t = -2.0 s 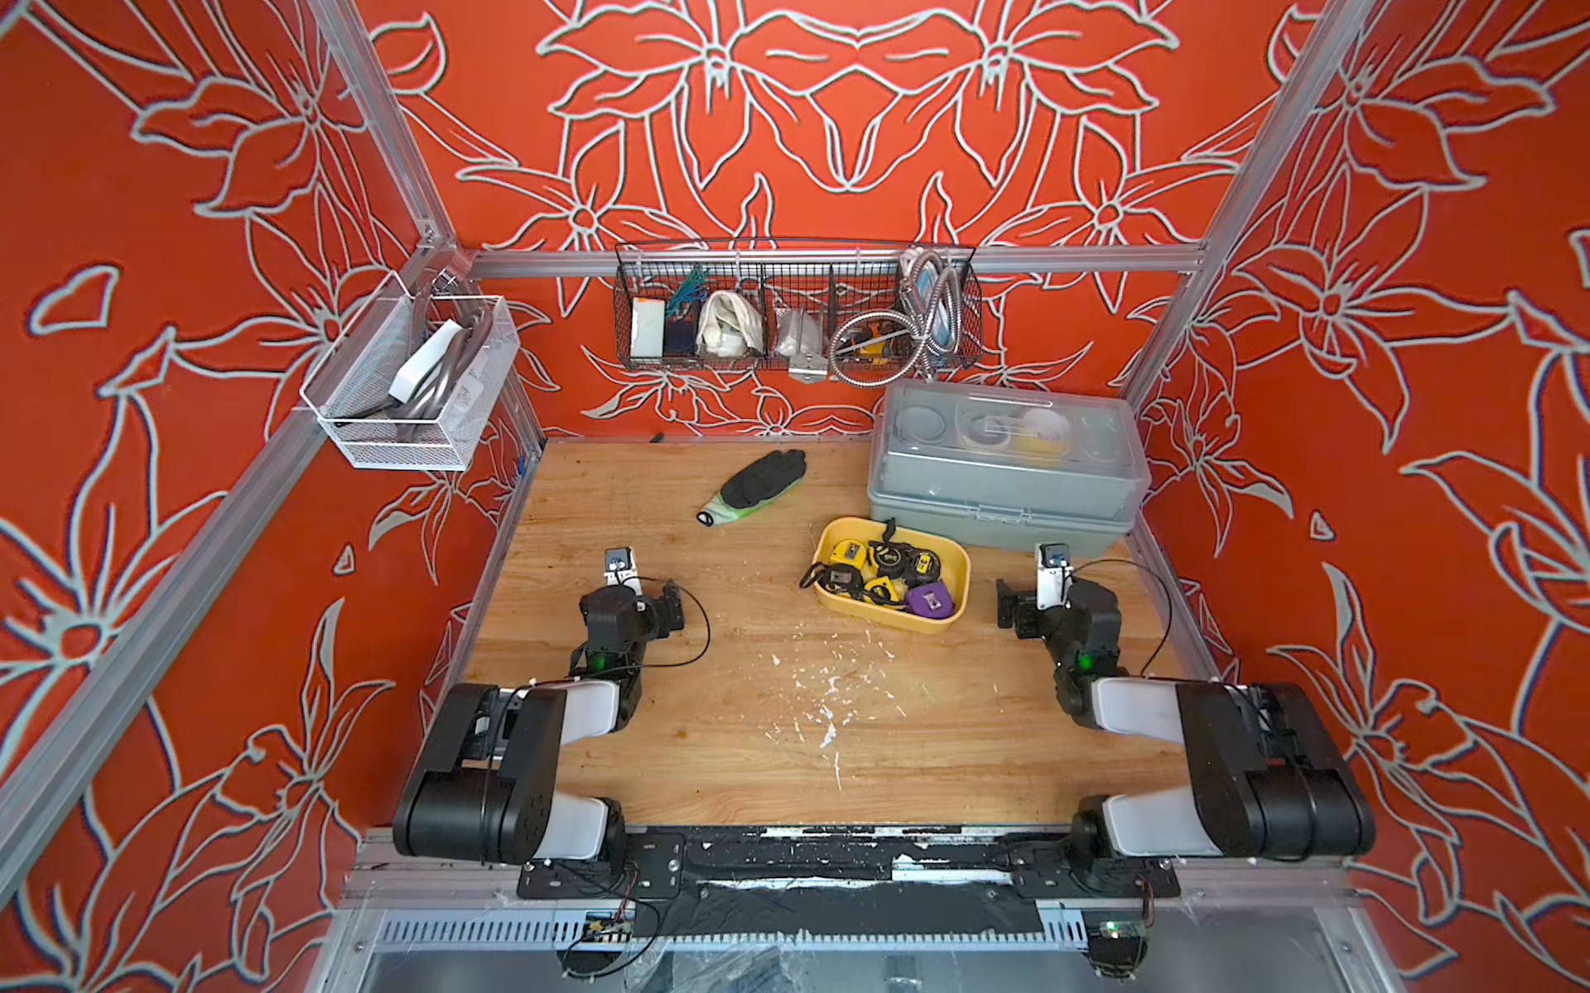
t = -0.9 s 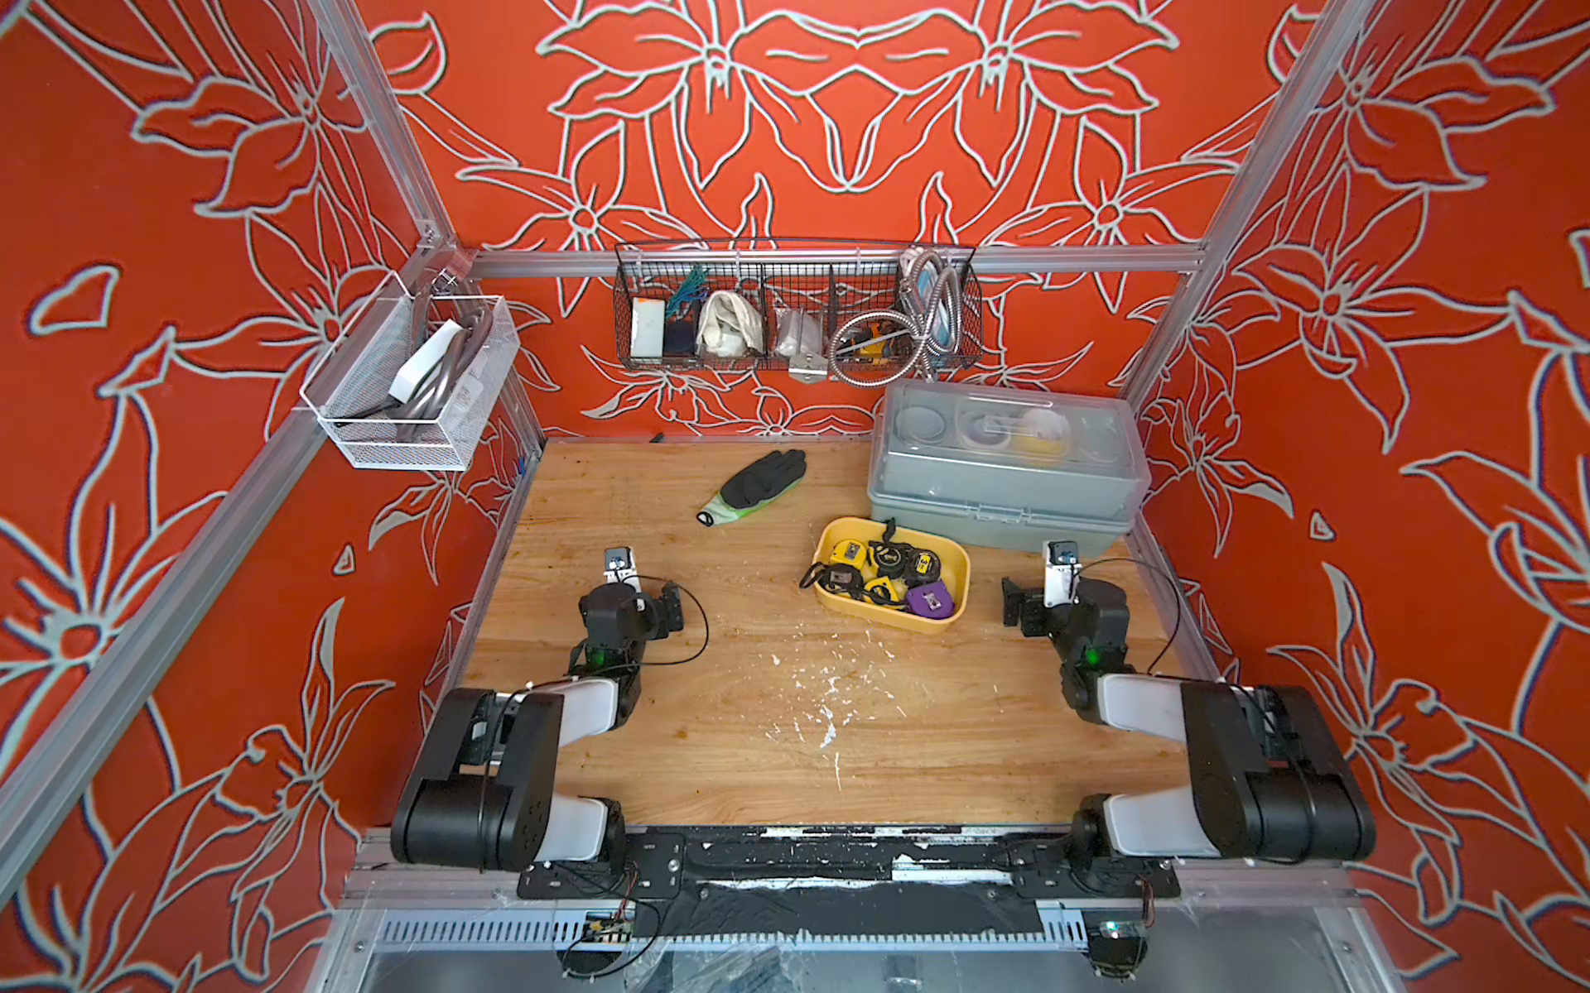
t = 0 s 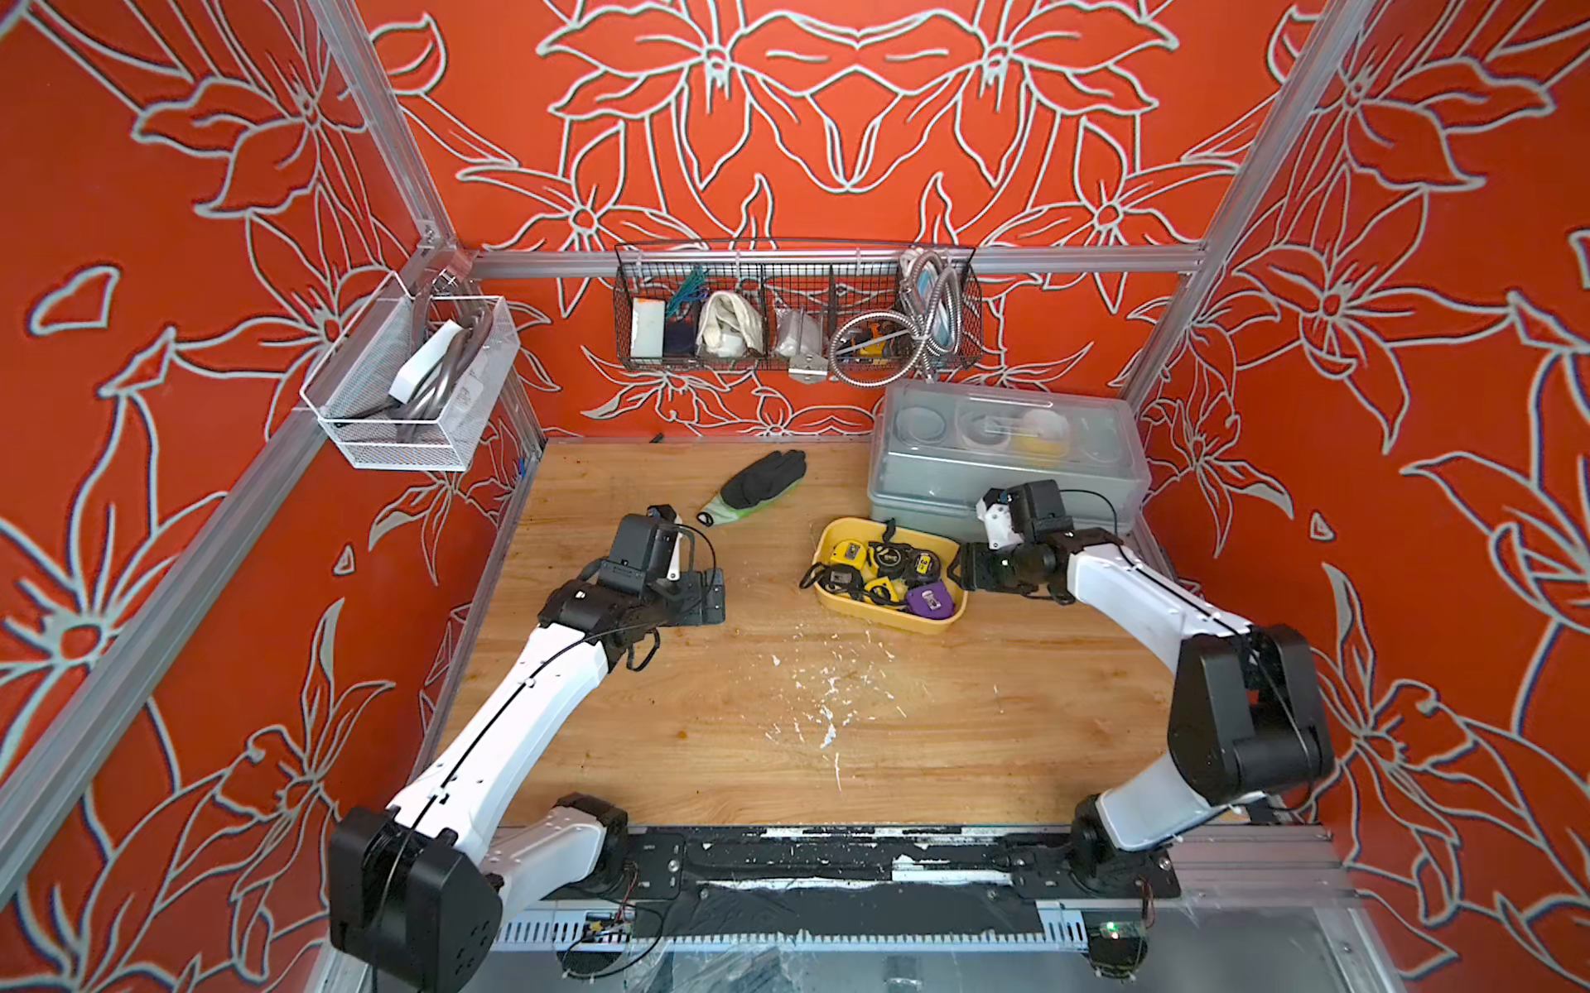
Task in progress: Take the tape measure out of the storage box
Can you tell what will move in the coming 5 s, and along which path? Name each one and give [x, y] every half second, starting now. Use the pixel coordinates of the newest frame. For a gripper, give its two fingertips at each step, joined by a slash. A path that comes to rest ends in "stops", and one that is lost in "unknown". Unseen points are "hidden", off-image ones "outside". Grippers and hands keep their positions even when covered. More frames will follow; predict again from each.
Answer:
yellow storage box: [889, 573] [886, 583] [872, 618] [872, 621] [872, 621] [872, 620] [866, 618] [857, 613] stops
black and yellow tape measure: [922, 564] [916, 572] [894, 604] [894, 608] [894, 608] [894, 608] [886, 605] [871, 598] [857, 598] [858, 597] [881, 576]
round black and yellow tape measure: [887, 556] [880, 567] [855, 606] [855, 611] [855, 611] [854, 610] [844, 605] [834, 601] [817, 598] stops
purple tape measure: [929, 598] [926, 607] [914, 636] [914, 643] [914, 643] [914, 643] [911, 637] [899, 628] stops
yellow tape measure with round label: [885, 591] [881, 603] [867, 646] [867, 653] [867, 653] [867, 653] [861, 647] [852, 640] stops
black tape measure: [840, 578] [836, 594] [822, 648] [822, 653] [822, 653] [822, 653] [817, 648] stops
small yellow tape measure: [850, 551] [842, 564] [815, 611] [815, 616] [815, 616] [815, 615] [809, 613] [797, 613] stops
robot's left gripper: [658, 594]/[721, 591] [662, 607]/[726, 606] [692, 600]/[755, 602] [719, 619]/[780, 622] [713, 626]/[776, 626] [710, 634]/[772, 634] [711, 635]/[773, 635] [710, 638]/[773, 638] [711, 641]/[773, 641] [709, 645]/[771, 645] [726, 609]/[789, 616]
robot's right gripper: [952, 572]/[986, 575] [956, 586]/[963, 586] [940, 617]/[945, 616] [934, 581]/[974, 573] [898, 622]/[931, 603] [881, 622]/[916, 601] [869, 618]/[905, 599] [860, 607]/[896, 592] [843, 612]/[889, 594] [848, 608]/[884, 593] [863, 570]/[902, 554]

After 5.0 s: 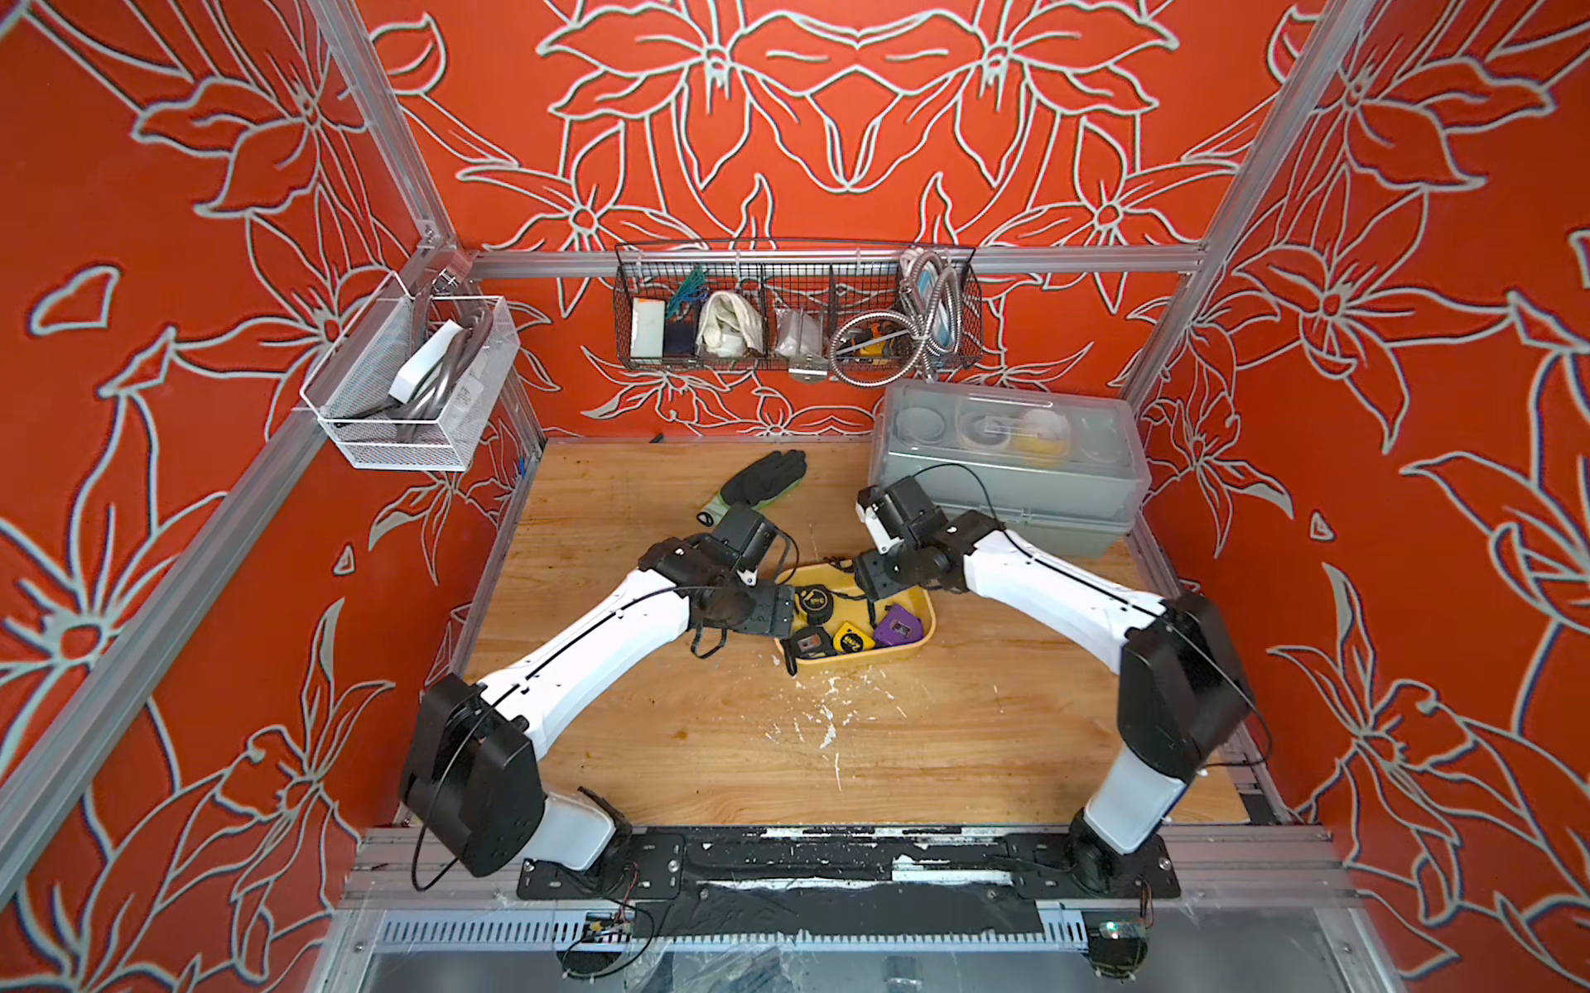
black and yellow tape measure: [874, 576] [975, 574] [987, 597] stops
robot's left gripper: [722, 612]/[786, 618] [777, 599]/[837, 616] [790, 621]/[847, 642] [778, 637]/[830, 660] [808, 591]/[863, 616] [795, 600]/[850, 621] [787, 604]/[842, 619] [797, 608]/[851, 625] [818, 612]/[873, 633] [813, 604]/[871, 619] [813, 610]/[871, 608]
robot's right gripper: [861, 578]/[899, 561] [968, 568]/[1011, 567] [968, 607]/[1007, 608] [966, 582]/[1025, 584] [956, 576]/[1014, 575] [954, 589]/[1013, 587] stops

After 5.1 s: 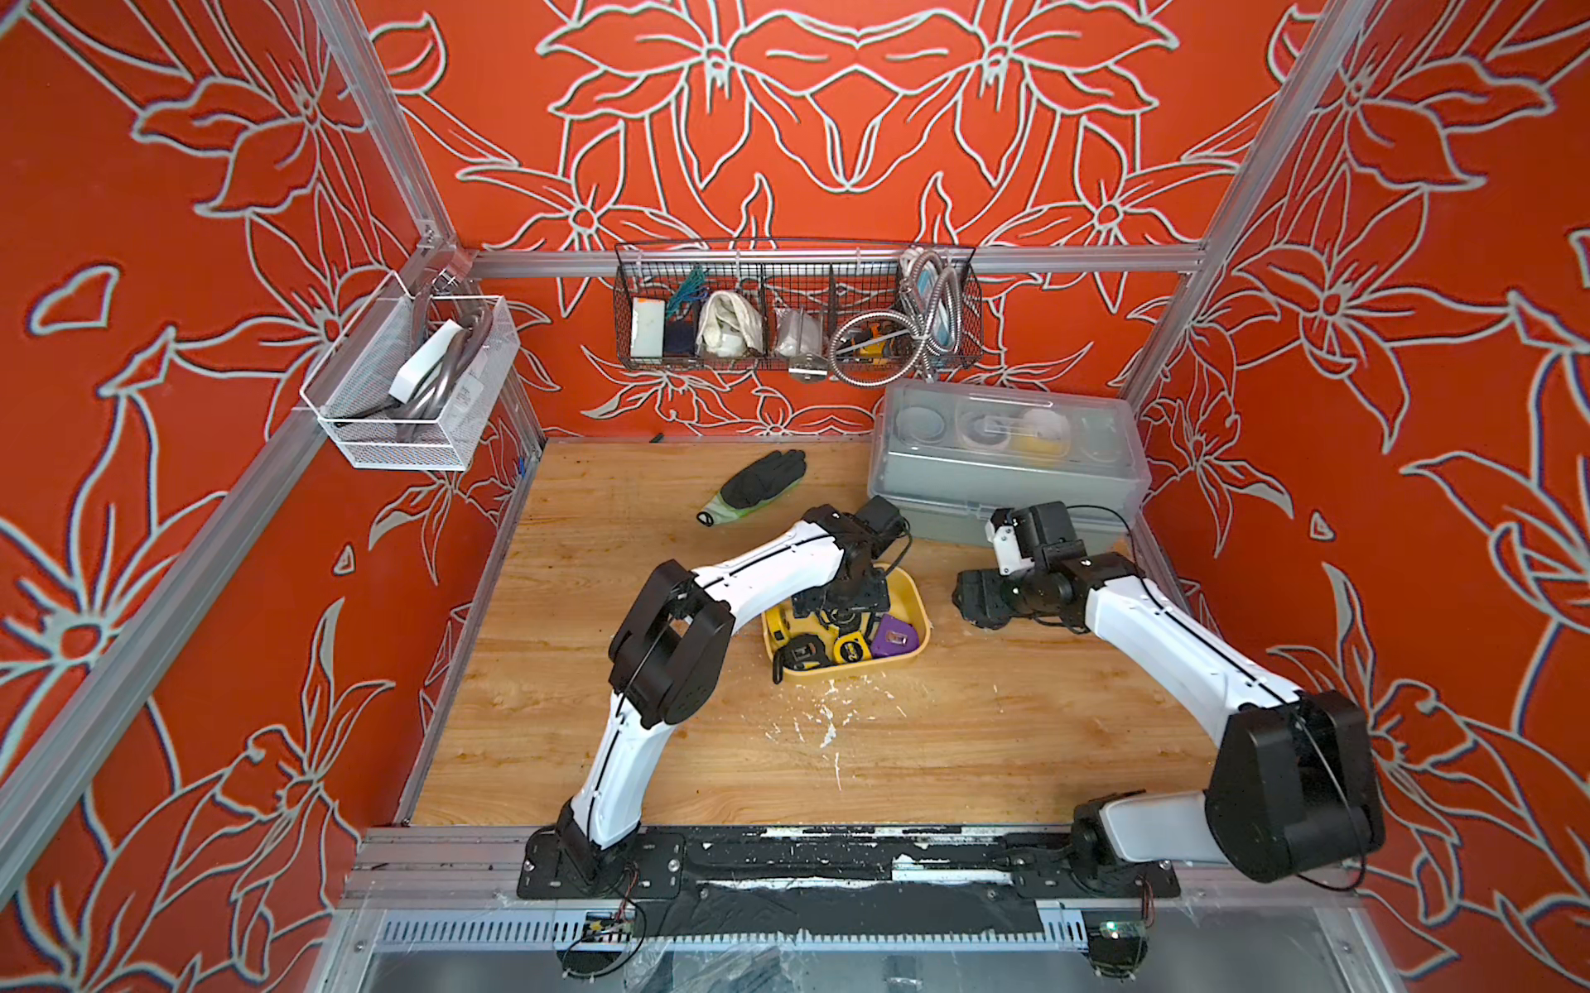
round black and yellow tape measure: [842, 616] [840, 617] [839, 617] [837, 621] [840, 631] [850, 625] [851, 617] [860, 588] [864, 573] stops
robot's left gripper: [810, 610]/[868, 604] [808, 624]/[859, 617] [814, 624]/[850, 623] [817, 613]/[854, 627] [831, 620]/[861, 645] [840, 618]/[869, 644] [835, 612]/[869, 644] [794, 555]/[852, 581] [784, 605]/[840, 625] [817, 591]/[855, 578] [836, 593]/[861, 573]
robot's right gripper: [957, 598]/[1016, 595] [957, 597]/[1017, 594] [945, 597]/[1001, 594] [911, 602]/[951, 604] [877, 600]/[895, 610] [844, 618]/[858, 626] [839, 616]/[846, 621] [856, 579]/[863, 584] [866, 565]/[873, 570] stops

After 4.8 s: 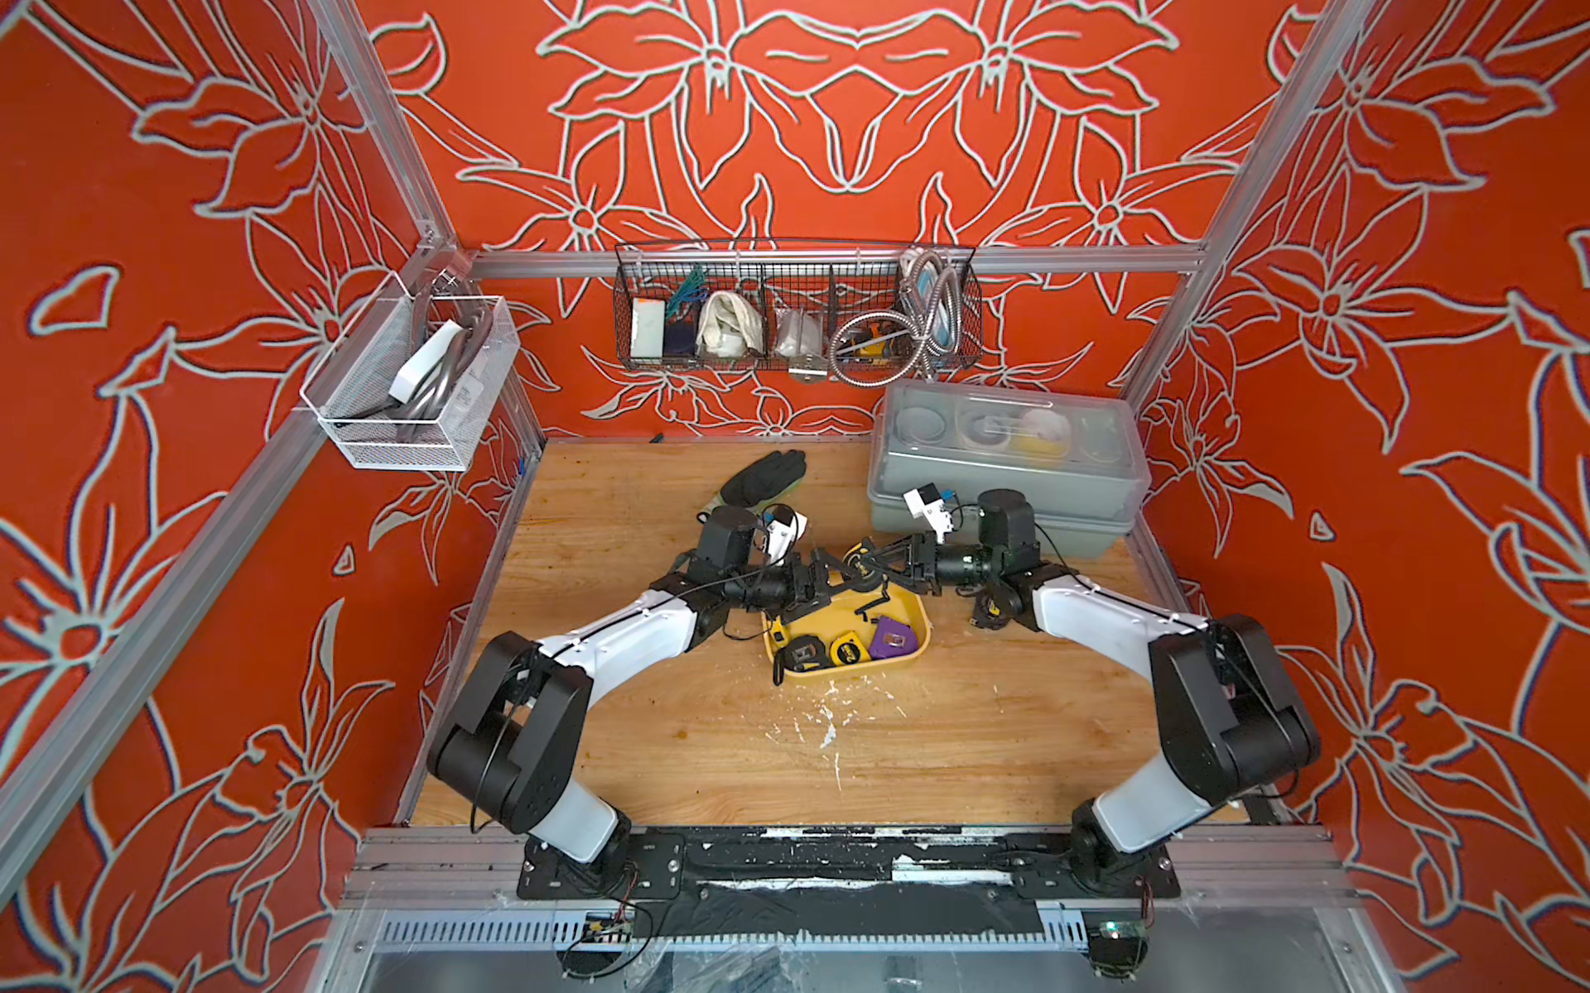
round black and yellow tape measure: [862, 568] [874, 568] [1001, 593] [999, 668] stops
purple tape measure: [892, 636] [892, 636] [892, 636] hidden hidden [888, 636] [883, 636] [877, 636] [847, 633] stops
yellow tape measure with round label: [847, 650] [847, 650] [847, 650] [847, 650] [849, 649] [850, 648] [845, 648] [840, 648] [812, 650] stops
robot's left gripper: [831, 601]/[860, 581] [834, 593]/[863, 575] [844, 608]/[893, 619] [854, 631]/[902, 657] [850, 614]/[903, 641] [852, 610]/[905, 637] [861, 616]/[912, 640] [852, 617]/[891, 632] [810, 613]/[864, 630] [816, 620]/[872, 635] [830, 626]/[870, 637]
robot's right gripper: [864, 560]/[868, 567] [877, 558]/[881, 567] [1006, 584]/[1014, 596] [1001, 660]/[1011, 673] [1000, 660]/[1010, 673] [1013, 624]/[1055, 656] [1017, 624]/[1061, 657] [1015, 628]/[1058, 659] stops

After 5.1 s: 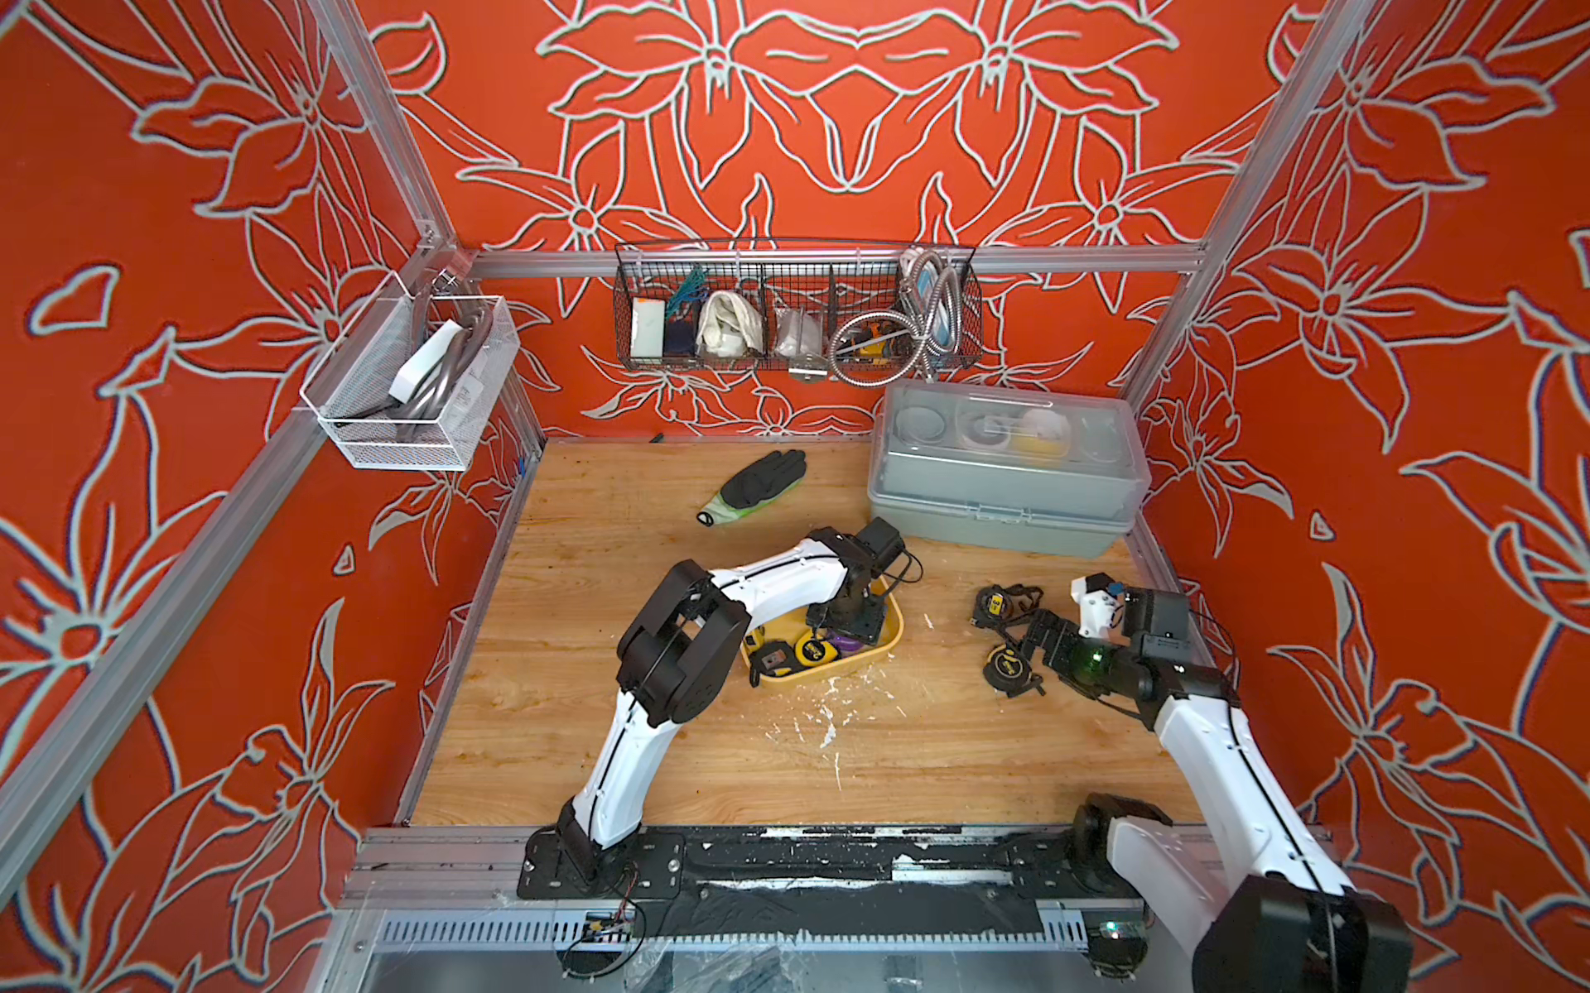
purple tape measure: [847, 636] [844, 619] [853, 622] [859, 626] [869, 618] [887, 624] [919, 652] [951, 680] stops
robot's left gripper: [831, 626]/[868, 637] [838, 591]/[876, 610] [840, 611]/[874, 635] [843, 618]/[876, 643] [837, 617]/[871, 642] [775, 557]/[835, 572] [781, 602]/[839, 614] [806, 638]/[863, 658] [793, 639]/[851, 659] [802, 647]/[837, 657] [807, 622]/[828, 627]
robot's right gripper: [1002, 628]/[1045, 657] [966, 595]/[999, 615] [895, 598]/[916, 611] [849, 612]/[863, 620] [839, 611]/[845, 616] [936, 561]/[943, 569] [949, 656]/[960, 664] [946, 657]/[970, 671] [952, 622]/[994, 635] [954, 624]/[997, 637] [958, 633]/[1003, 648]

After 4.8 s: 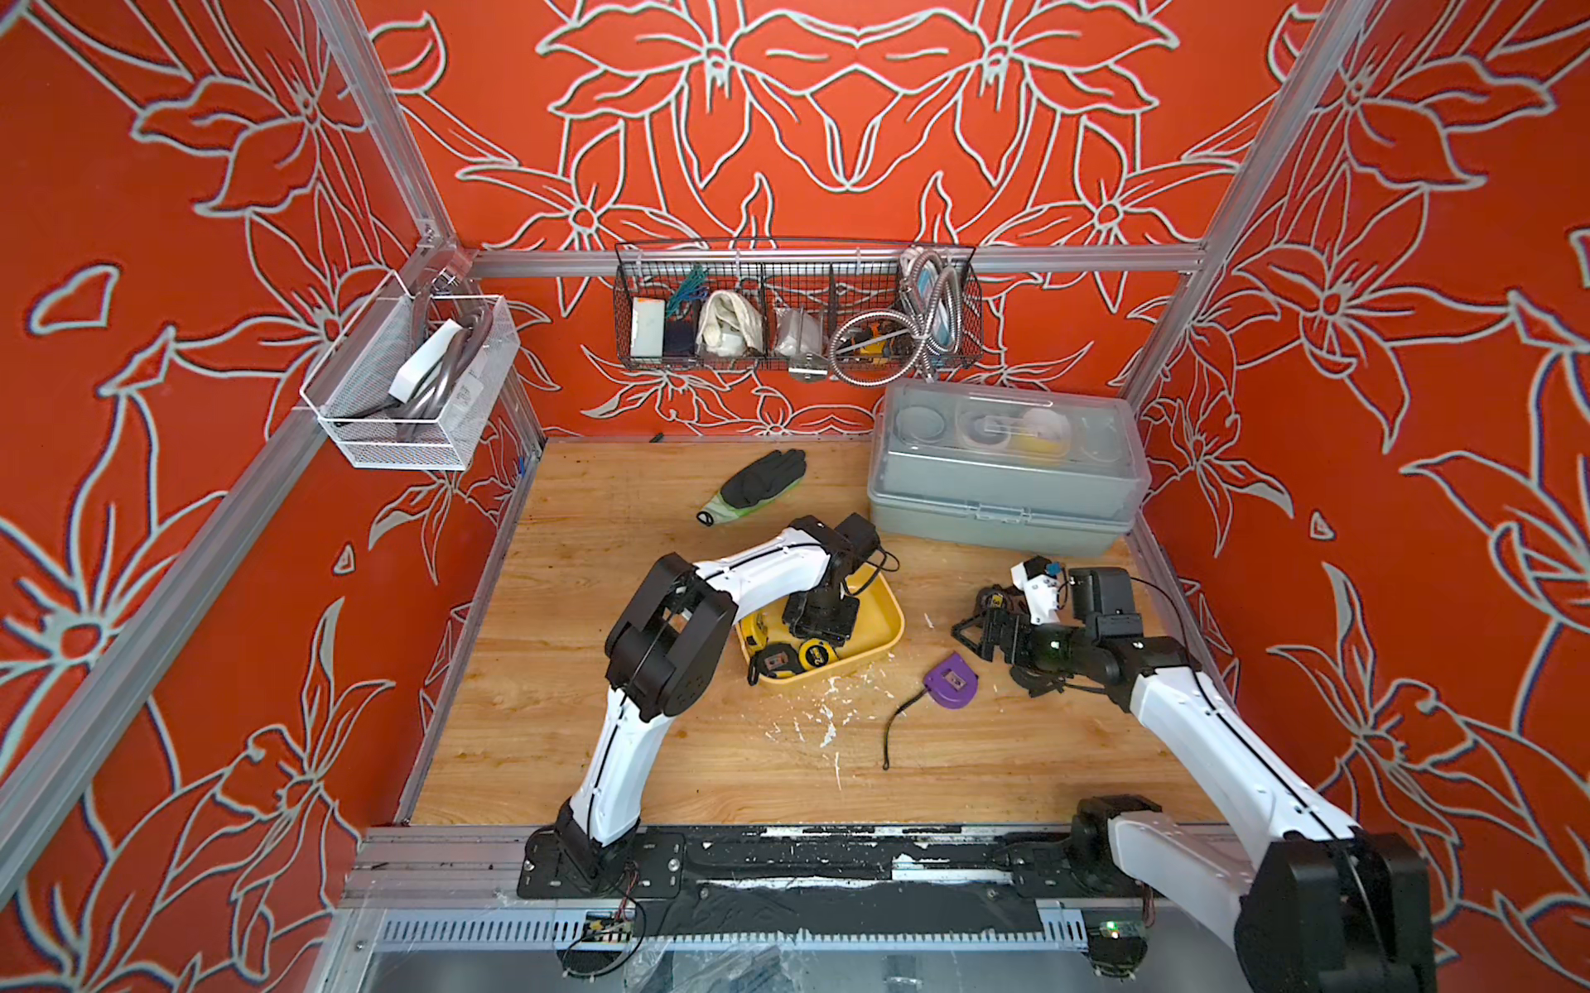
robot's left gripper: [811, 638]/[834, 644] [790, 607]/[832, 612] [822, 615]/[872, 624] [839, 625]/[854, 628] [836, 613]/[837, 613] [835, 582]/[836, 582] [838, 570]/[838, 570] stops
robot's right gripper: [956, 632]/[1001, 646] [958, 638]/[1003, 652] [958, 638]/[1003, 652] [958, 644]/[1004, 659] [956, 641]/[1000, 655] [930, 639]/[964, 643] [890, 656]/[924, 633] [850, 619]/[883, 588] [824, 658]/[849, 615] [815, 642]/[843, 601] [800, 640]/[819, 610]

